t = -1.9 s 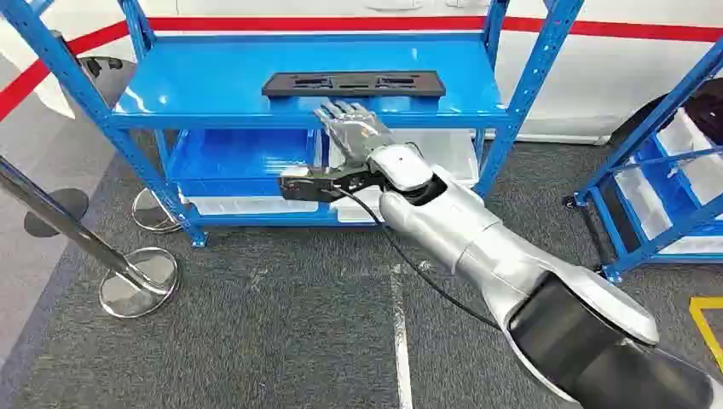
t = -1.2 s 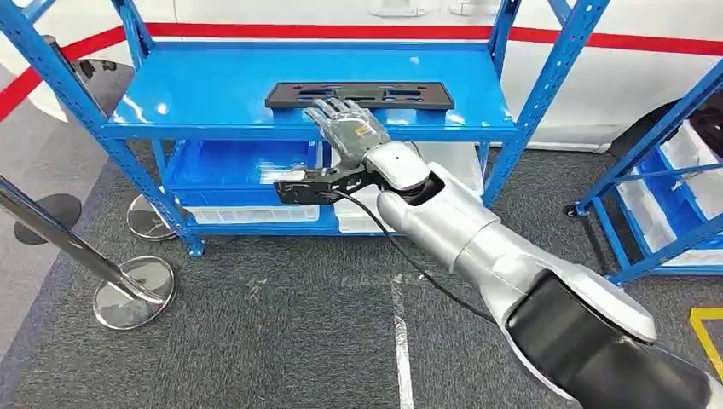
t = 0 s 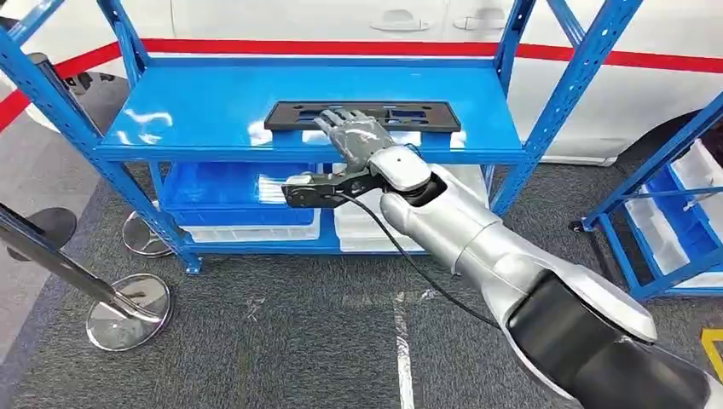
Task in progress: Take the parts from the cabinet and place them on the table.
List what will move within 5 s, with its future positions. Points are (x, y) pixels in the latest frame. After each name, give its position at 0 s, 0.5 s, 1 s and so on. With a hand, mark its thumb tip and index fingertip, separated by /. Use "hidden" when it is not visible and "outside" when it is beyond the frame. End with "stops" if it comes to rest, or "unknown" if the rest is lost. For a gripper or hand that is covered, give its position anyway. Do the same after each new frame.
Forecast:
black license plate holder: (363, 116) (341, 125) (361, 132) (357, 139) (356, 146) (360, 156) (363, 166) (345, 176) (354, 188) (358, 196) (358, 203)
silver robot hand: (330, 140)/(315, 119) (333, 140)/(319, 119) (336, 145)/(321, 123) (336, 147)/(322, 126) (339, 152)/(324, 130) (344, 159)/(330, 137) (349, 166)/(337, 144) (353, 174)/(340, 154) (355, 183)/(343, 163) (357, 194)/(347, 177) (360, 207)/(351, 193)

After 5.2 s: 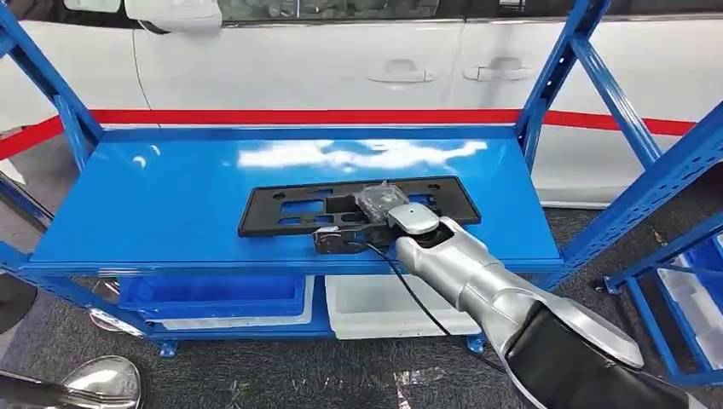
black license plate holder: (358, 206) (363, 205) (357, 167) (284, 126) (194, 86) (164, 127) (147, 150) (155, 160) (161, 162) (166, 163) (171, 167)
silver robot hand: (360, 212)/(352, 199) (360, 211)/(353, 197) (359, 179)/(352, 162) (309, 144)/(292, 118) (246, 110)/(217, 72) (215, 146)/(176, 113) (184, 172)/(142, 142) (203, 176)/(164, 147) (213, 178)/(176, 149) (220, 179)/(183, 149) (226, 180)/(190, 151)

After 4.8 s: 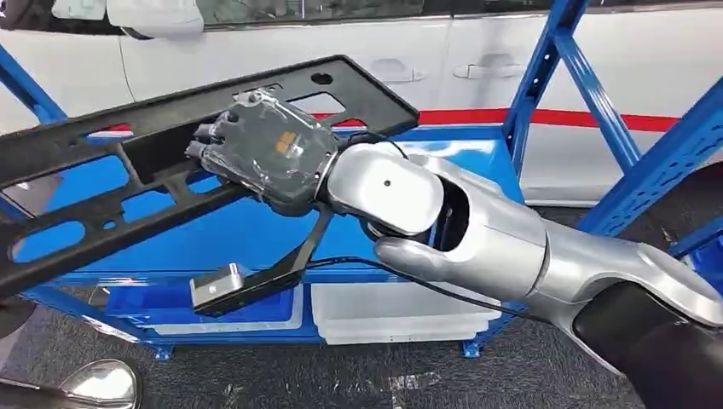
black license plate holder: (169, 165) (174, 170) (178, 172) (181, 170) (185, 168) (187, 161) (197, 144) (205, 131) (210, 129) (216, 126) (221, 122)
silver robot hand: (224, 179)/(188, 149) (229, 181)/(193, 153) (233, 183)/(198, 155) (235, 181)/(201, 154) (238, 180)/(205, 153) (239, 174)/(206, 147) (246, 157)/(215, 130) (252, 145)/(223, 117) (258, 143)/(229, 115) (264, 141)/(236, 113) (267, 138)/(240, 110)

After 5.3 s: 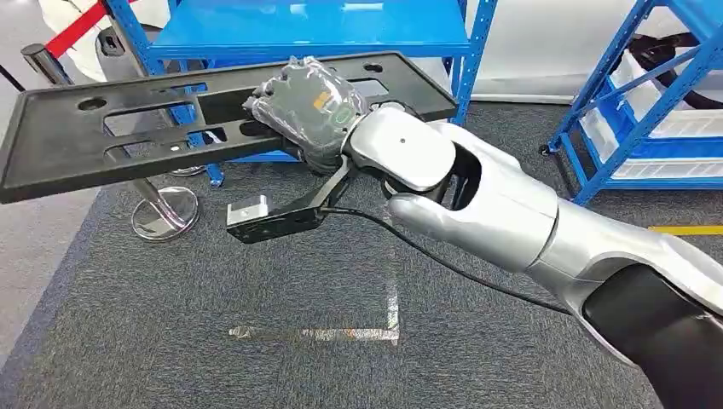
black license plate holder: (226, 118) (224, 119) (223, 120) (226, 121) (243, 122) (235, 129) (255, 119) (314, 73) (373, 28) (391, 18) (394, 16)
silver robot hand: (271, 134)/(244, 106) (269, 135)/(242, 107) (267, 136)/(240, 107) (268, 137)/(242, 108) (277, 140)/(253, 112) (272, 146)/(247, 118) (287, 135)/(261, 108) (331, 88)/(308, 61) (375, 41)/(355, 14) (390, 32)/(371, 5) (394, 31)/(374, 5)

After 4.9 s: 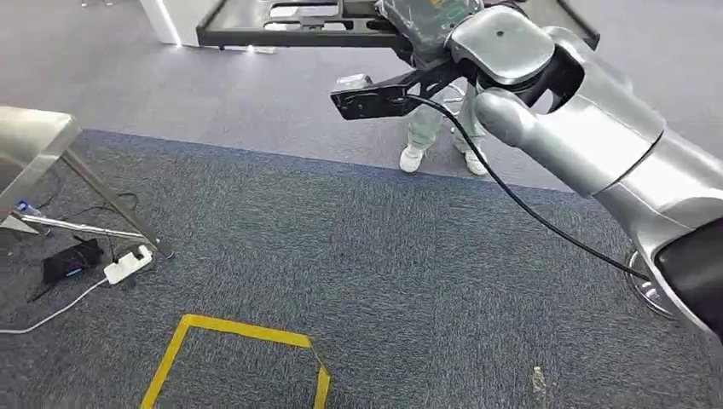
black license plate holder: (398, 16) (380, 15) (386, 17) (378, 18) (372, 18) (375, 14) (374, 16) (373, 16) (366, 18) (372, 18) (377, 18)
silver robot hand: (396, 32)/(377, 6) (382, 29)/(361, 3) (386, 33)/(367, 7) (381, 34)/(362, 9) (378, 33)/(359, 9) (379, 28)/(360, 4) (377, 29)/(358, 6) (377, 29)/(357, 6) (371, 32)/(351, 8) (376, 31)/(356, 7) (381, 31)/(361, 7)

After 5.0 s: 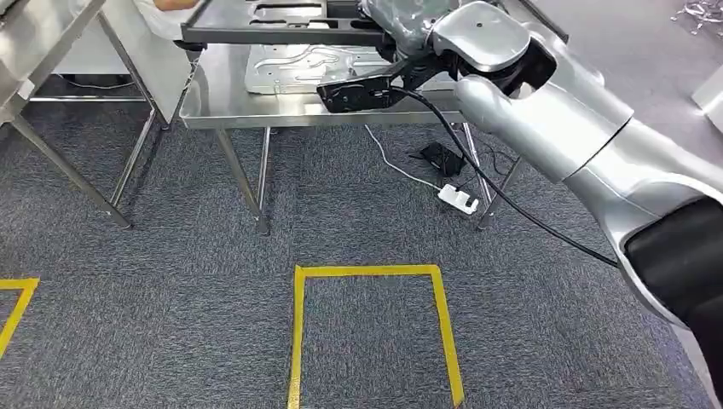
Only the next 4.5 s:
black license plate holder: (377, 18) (368, 25) (376, 29) (368, 26) (378, 24) (361, 63) (360, 70) (358, 77) (365, 81) (403, 75)
silver robot hand: (381, 31)/(361, 7) (374, 40)/(355, 15) (380, 43)/(360, 18) (373, 41)/(354, 16) (382, 37)/(363, 14) (366, 78)/(347, 55) (364, 85)/(345, 63) (361, 92)/(343, 71) (366, 97)/(348, 75) (400, 89)/(384, 66)

